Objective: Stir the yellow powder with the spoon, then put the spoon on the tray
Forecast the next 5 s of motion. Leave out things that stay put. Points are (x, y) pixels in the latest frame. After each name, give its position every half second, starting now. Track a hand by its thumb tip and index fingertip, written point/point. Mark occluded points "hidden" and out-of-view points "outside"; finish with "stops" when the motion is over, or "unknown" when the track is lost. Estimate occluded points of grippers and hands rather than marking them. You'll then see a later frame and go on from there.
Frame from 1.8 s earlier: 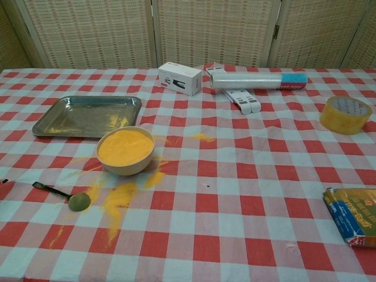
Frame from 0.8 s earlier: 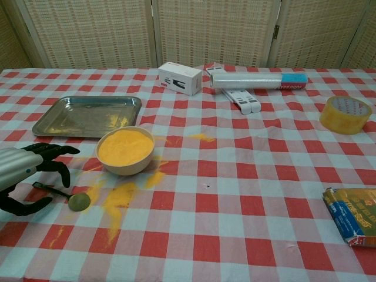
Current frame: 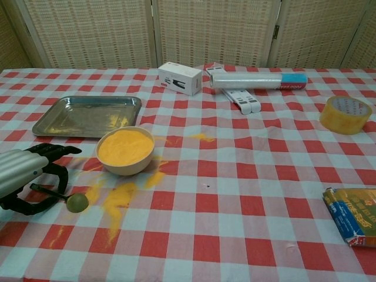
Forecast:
dark metal spoon: (64, 197) (58, 177) (76, 141) (110, 133) (118, 140) stops
five-fingered robot hand: (58, 198)/(61, 193) (49, 178)/(53, 173) (68, 142)/(71, 137) (102, 133)/(105, 128) (108, 138)/(121, 122) (93, 129)/(100, 121) (87, 133)/(97, 123) (83, 136)/(95, 126) (82, 136)/(93, 127) (81, 134)/(92, 126) (82, 132)/(92, 126)

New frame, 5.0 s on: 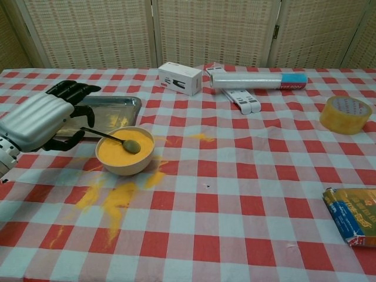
five-fingered robot hand: (82, 132)/(92, 126) (83, 130)/(93, 126) (84, 129)/(95, 125) (85, 143)/(104, 122) (82, 139)/(98, 127) (82, 135)/(95, 127) (82, 132)/(94, 126) (81, 133)/(92, 128) (81, 142)/(101, 114) (78, 137)/(90, 125) (79, 136)/(91, 127)

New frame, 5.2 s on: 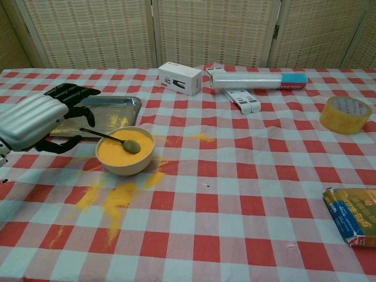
dark metal spoon: (118, 140) (118, 140) (116, 140) (116, 140) (113, 142) (110, 143) (104, 135) (108, 128) (121, 125) (117, 135) (114, 132)
five-fingered robot hand: (80, 136)/(93, 126) (80, 137)/(90, 129) (81, 136)/(88, 132) (81, 136)/(87, 132) (82, 137)/(86, 134) (80, 135)/(84, 131) (74, 122)/(78, 118) (78, 116)/(82, 112) (92, 112)/(96, 108) (88, 121)/(92, 117) (84, 118)/(88, 114)

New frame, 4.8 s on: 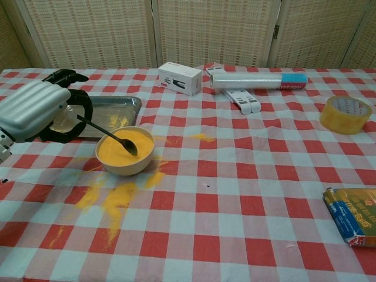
dark metal spoon: (114, 137) (115, 125) (116, 132) (109, 136) (109, 135) (109, 139) (112, 138) (114, 129) (111, 135) (109, 134) (112, 129)
five-fingered robot hand: (83, 123)/(88, 120) (85, 112)/(89, 108) (86, 119)/(90, 116) (78, 126)/(82, 122) (77, 123)/(81, 119) (78, 127)/(82, 123) (82, 125)/(86, 122) (84, 117)/(88, 114) (80, 123)/(83, 119) (80, 122)/(83, 119) (83, 118)/(86, 115)

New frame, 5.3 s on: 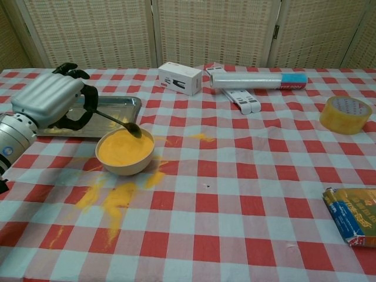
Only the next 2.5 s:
dark metal spoon: (120, 123) (117, 129) (108, 130) (109, 114) (106, 109) (97, 117)
five-fingered robot hand: (89, 113)/(92, 110) (86, 120)/(89, 116) (76, 120)/(79, 117) (76, 105)/(79, 102) (74, 101)/(77, 98) (68, 109)/(71, 106)

